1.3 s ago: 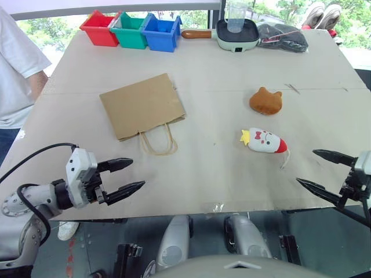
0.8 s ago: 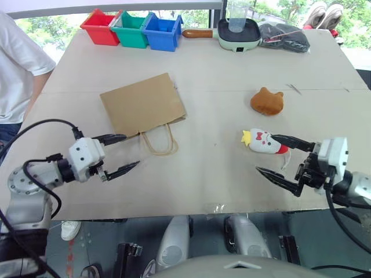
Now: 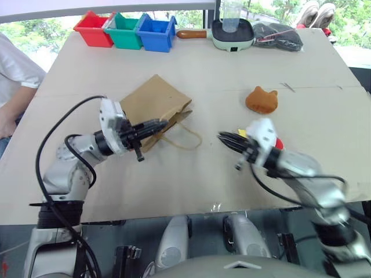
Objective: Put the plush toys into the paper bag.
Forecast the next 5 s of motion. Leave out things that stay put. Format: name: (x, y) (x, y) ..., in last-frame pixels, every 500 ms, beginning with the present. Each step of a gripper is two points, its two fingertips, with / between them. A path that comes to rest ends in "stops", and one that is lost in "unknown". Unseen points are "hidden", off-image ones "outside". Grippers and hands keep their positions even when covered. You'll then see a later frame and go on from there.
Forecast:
brown paper bag: (153, 112) (160, 125) (155, 125) (159, 125) (160, 122) (162, 125) (164, 128) (163, 128) (163, 128) (157, 136) (145, 132)
white plush toy with red hat: (261, 140) (259, 140) (256, 140) (260, 140) (257, 138) (222, 132) (187, 126) (175, 127) (175, 127) hidden hidden
brown plush toy: (262, 101) (260, 100) (257, 101) (261, 101) (262, 101) (263, 101) (263, 101) (263, 100) (236, 100) (188, 127) (168, 135)
left gripper: (167, 120)/(168, 123) (178, 95)/(180, 97) (147, 68)/(149, 70) (151, 72)/(152, 75) (162, 79)/(163, 81) (166, 83)/(168, 85) (170, 87)/(172, 89) (163, 86)/(165, 88) (163, 79)/(164, 82) (174, 79)/(176, 81) (179, 89)/(180, 92)
right gripper: (219, 133)/(217, 136) (169, 130)/(168, 134) (161, 129)/(159, 136) (212, 125)/(204, 139) (254, 129)/(247, 146) (229, 120)/(225, 140) (203, 112)/(204, 133) (233, 101)/(231, 116) (237, 97)/(234, 108) (187, 117)/(186, 137) (159, 127)/(161, 147)

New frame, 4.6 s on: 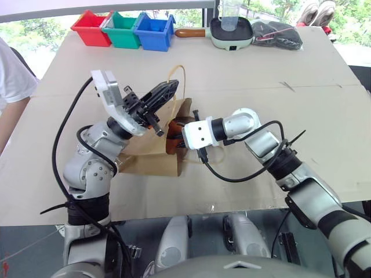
brown paper bag: (154, 139) (143, 130) (152, 127) (180, 122) (184, 123) (185, 117) (195, 110) (197, 110) (202, 103) (207, 97) (215, 97)
white plush toy with red hat: hidden hidden (157, 129) hidden hidden (183, 103) (202, 103) (205, 105) hidden hidden hidden
brown plush toy: (177, 136) (165, 134) (170, 134) (197, 115) (198, 114) (188, 110) (198, 111) (201, 111) (201, 104) (201, 96) (206, 96)
left gripper: (177, 80)/(179, 82) (179, 92)/(180, 94) (159, 79)/(161, 81) (160, 94)/(162, 96) (157, 102)/(159, 105) (133, 72)/(135, 74) (151, 69)/(154, 72) (146, 90)/(152, 95) (162, 98)/(167, 101) (178, 107)/(182, 108) (187, 114)/(190, 115)
right gripper: (174, 123)/(175, 146) (155, 129)/(158, 148) (211, 112)/(206, 142) (253, 111)/(237, 121) (218, 92)/(206, 98) (192, 43)/(187, 46) (217, 68)/(213, 72) (253, 101)/(245, 112) (248, 111)/(239, 124) (243, 122)/(233, 136) (254, 130)/(239, 154)

